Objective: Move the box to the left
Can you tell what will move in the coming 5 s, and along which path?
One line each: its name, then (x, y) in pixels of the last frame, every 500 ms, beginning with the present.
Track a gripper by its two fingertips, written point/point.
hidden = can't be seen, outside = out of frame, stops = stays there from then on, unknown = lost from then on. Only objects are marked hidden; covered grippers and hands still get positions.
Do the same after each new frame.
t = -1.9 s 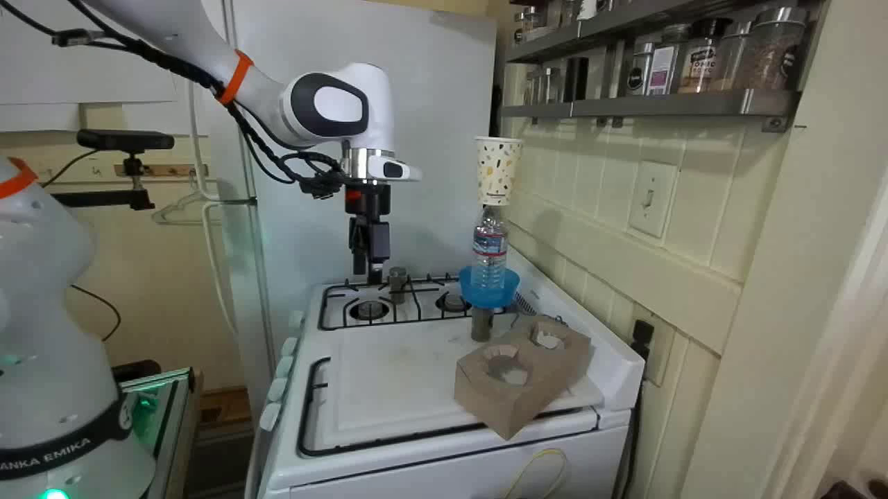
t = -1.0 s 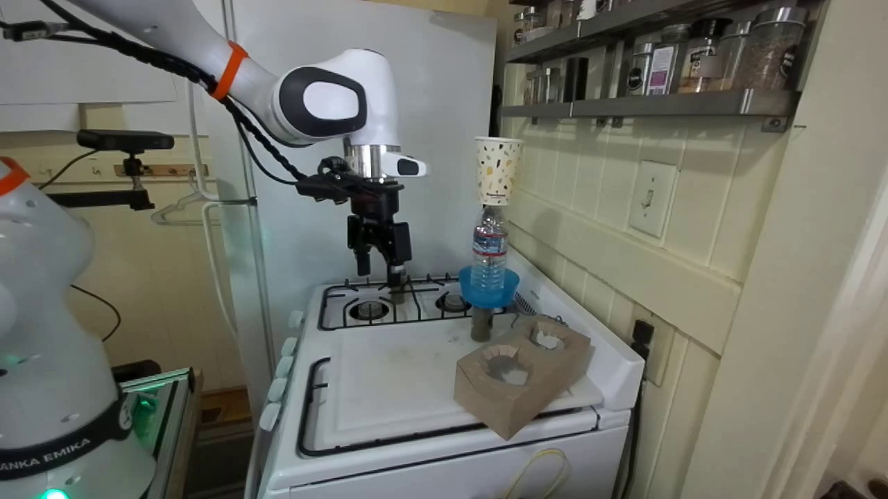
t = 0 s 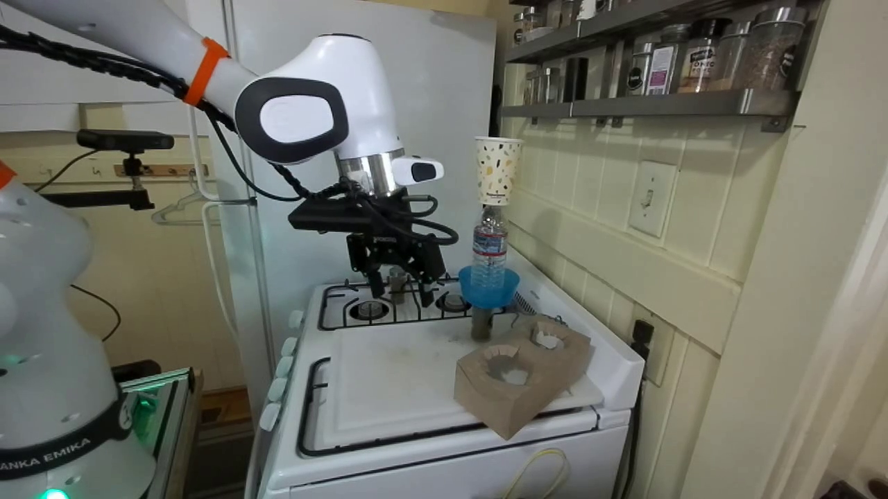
gripper: (427, 304)/(381, 298) (433, 327)/(380, 318) (446, 340)/(392, 327) (466, 340)/(417, 324) (474, 356)/(428, 333) (478, 361)/(432, 337) (478, 361)/(432, 336) (479, 360)/(433, 336) (490, 350)/(442, 329) (497, 357)/(450, 336) (498, 363)/(452, 341)

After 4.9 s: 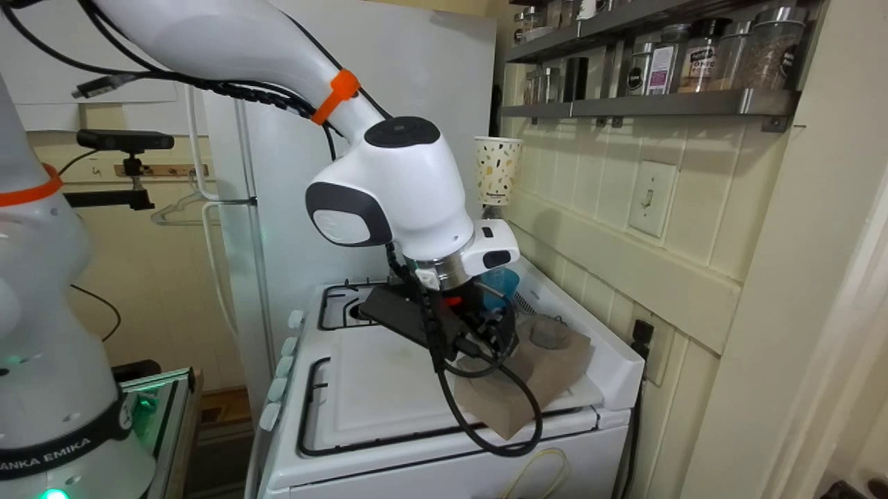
brown cardboard box with two holes: (522, 373) (522, 373) (522, 373) (522, 373) (527, 375) (537, 373) (542, 365) (539, 358) (533, 339) (544, 282) (548, 194)
gripper: (498, 361)/(451, 339) (500, 362)/(453, 340) (497, 360)/(453, 336) (490, 372)/(457, 352) (493, 374)/(468, 359) (484, 366)/(482, 365) (487, 361)/(487, 361) (487, 354)/(487, 354) (468, 335)/(467, 335) (475, 291)/(475, 291) (485, 224)/(485, 224)

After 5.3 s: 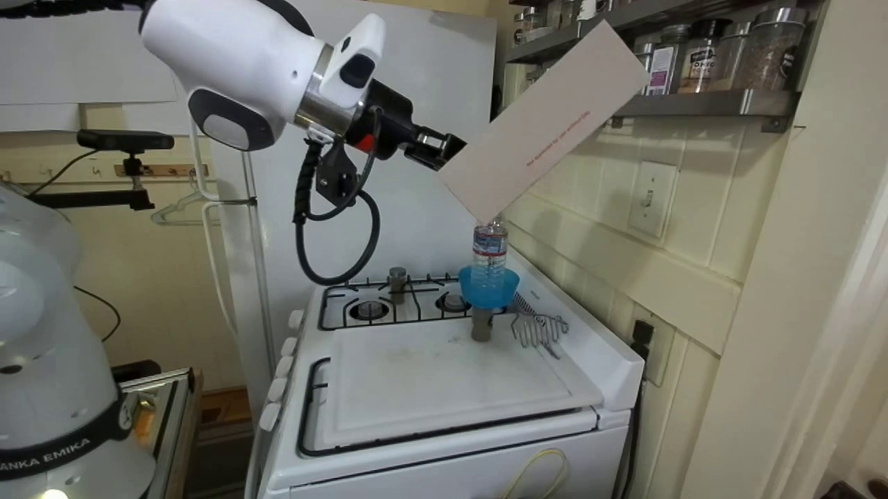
brown cardboard box with two holes: (542, 122) (531, 63) (498, 31) (456, 15) (417, 4) (401, 0) (400, 0) (407, 0) (416, 0) (426, 0) (404, 0)
gripper: (483, 178)/(483, 178) (475, 133)/(474, 133) (456, 106)/(456, 106) (419, 75)/(418, 75) (385, 63)/(385, 63) (339, 26)/(339, 26) (348, 17)/(348, 17) (325, 21)/(325, 21) outside outside outside

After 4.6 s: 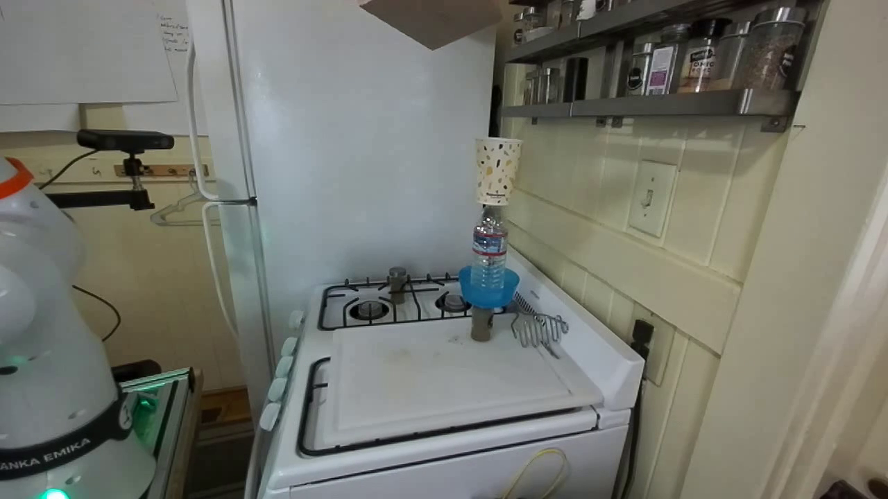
brown cardboard box with two holes: (427, 0) (398, 0) (404, 12) (415, 19) (421, 35) (438, 49) (453, 46) (462, 38) (467, 37) (472, 55) (484, 55)
gripper: outside outside (349, 10)/(348, 10) (363, 12)/(363, 12) (371, 28)/(371, 28) (390, 64)/(390, 64) (401, 49)/(401, 49) (416, 41)/(415, 41) (415, 43)/(415, 43) (420, 58)/(419, 58) (434, 59)/(433, 59)

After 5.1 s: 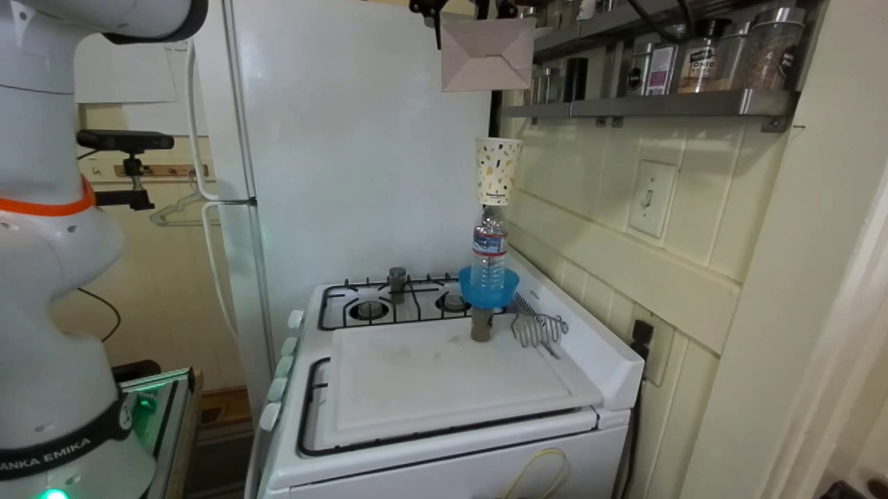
brown cardboard box with two holes: (487, 54) (489, 52) (483, 40) (416, 23) (338, 24) (329, 37) (345, 53) (339, 105) (327, 169) (324, 213) (309, 234)
gripper: (437, 56)/(436, 56) (440, 56)/(440, 56) (441, 51)/(440, 51) (369, 29)/(369, 28) (283, 34)/(282, 34) (281, 37)/(280, 37) (320, 57)/(320, 57) (275, 112)/(275, 112) (285, 177)/(284, 177) (283, 223)/(283, 223) (267, 238)/(267, 238)

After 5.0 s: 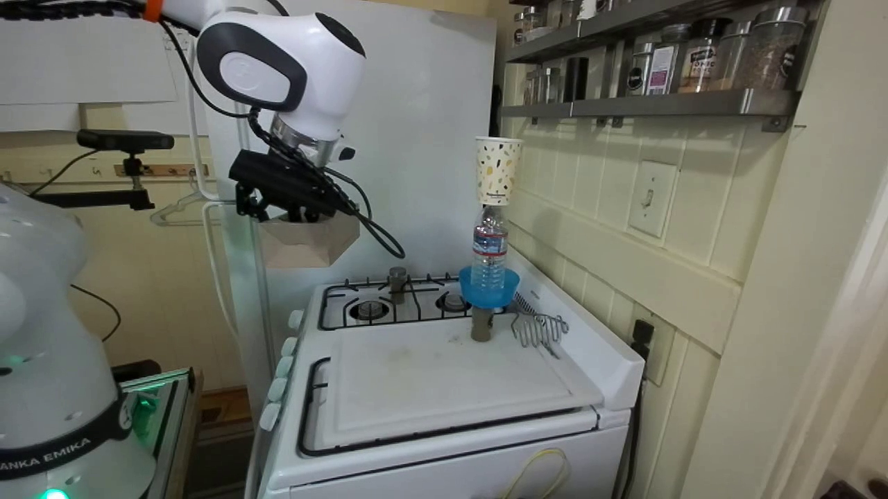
brown cardboard box with two holes: (309, 234) (354, 234) (354, 252) (345, 270) (349, 279) (353, 282) (354, 282) (355, 287) stops
gripper: (267, 238)/(267, 238) (319, 246)/(319, 246) (318, 261)/(318, 261) (309, 276)/(308, 275) (317, 283)/(317, 283) (320, 289)/(320, 289) (322, 286)/(322, 286) (325, 290)/(319, 288) (339, 292)/(311, 284) (351, 283)/(313, 274) (350, 271)/(311, 264)

